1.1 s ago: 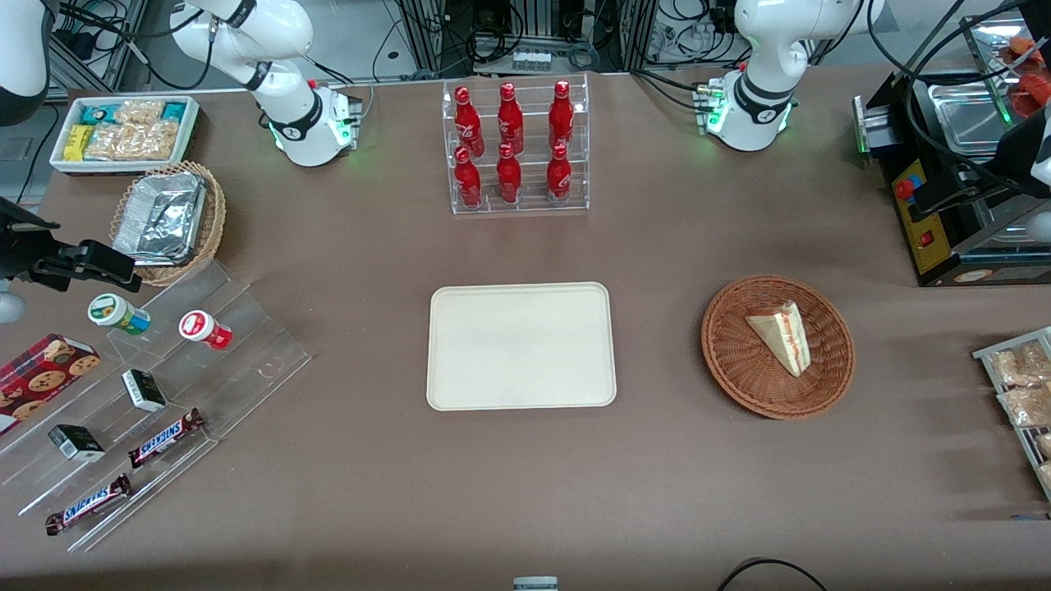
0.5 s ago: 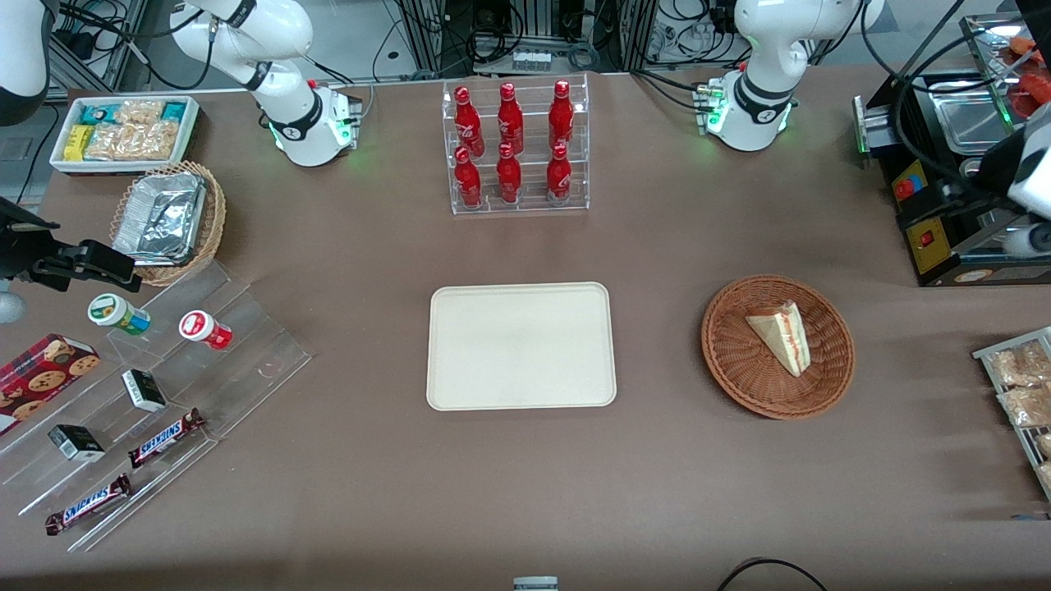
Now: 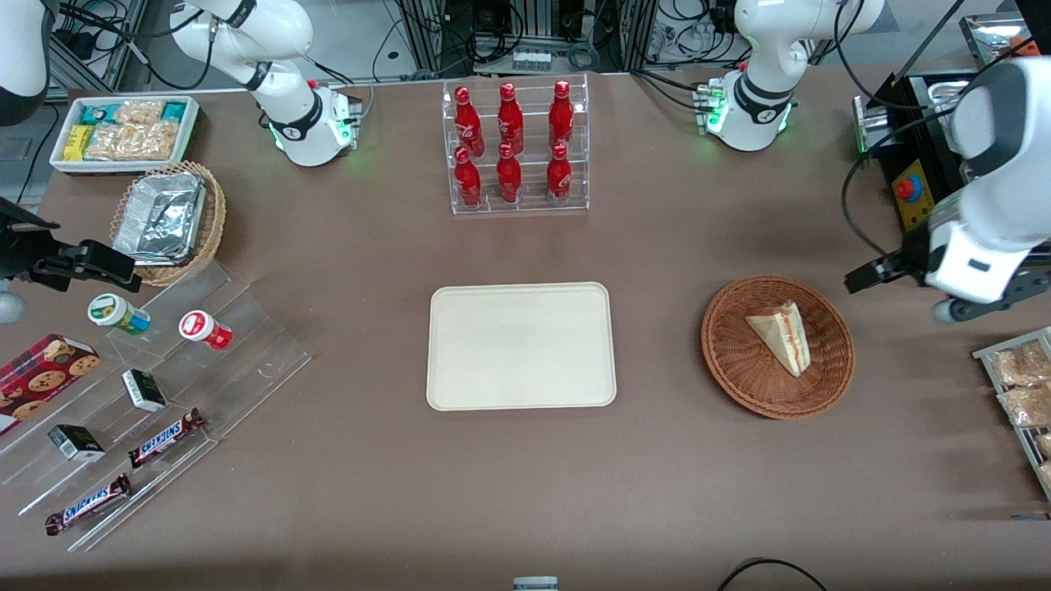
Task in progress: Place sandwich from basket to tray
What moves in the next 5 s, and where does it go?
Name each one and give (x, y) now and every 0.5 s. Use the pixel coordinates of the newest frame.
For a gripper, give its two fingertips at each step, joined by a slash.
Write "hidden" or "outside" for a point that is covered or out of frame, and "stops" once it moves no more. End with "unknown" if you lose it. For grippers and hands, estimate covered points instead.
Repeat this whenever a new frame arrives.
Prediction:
triangular sandwich: (783, 335) (783, 335) (783, 335) (783, 335) (783, 335) (782, 336) (762, 334) (712, 331) (638, 335) (575, 338) (560, 338)
gripper: (850, 287)/(901, 267) (806, 308)/(847, 281) (787, 319)/(827, 294) (775, 331)/(814, 307) (765, 336)/(802, 312) (769, 332)/(790, 318) (762, 326)/(773, 320) (711, 313)/(718, 310) (623, 308)/(631, 307) (563, 322)/(571, 322) (562, 322)/(569, 322)

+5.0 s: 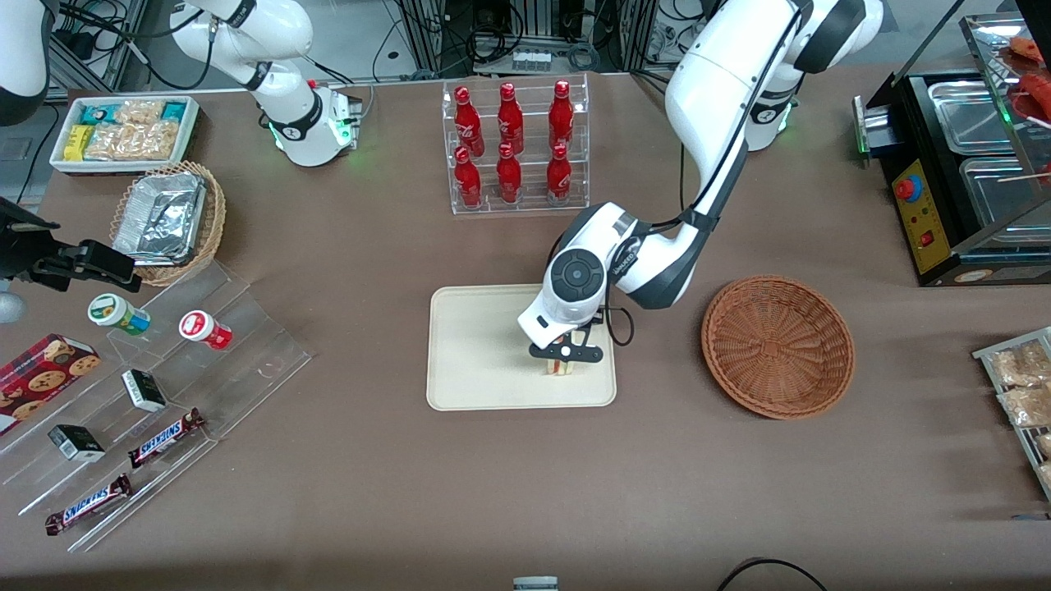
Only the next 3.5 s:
gripper: (562, 322)/(569, 322) (558, 323)/(573, 324) (541, 325)/(584, 329) (553, 344)/(601, 346) (622, 366)/(673, 361) (716, 370)/(770, 362) (789, 317)/(848, 308) (853, 261)/(918, 248)

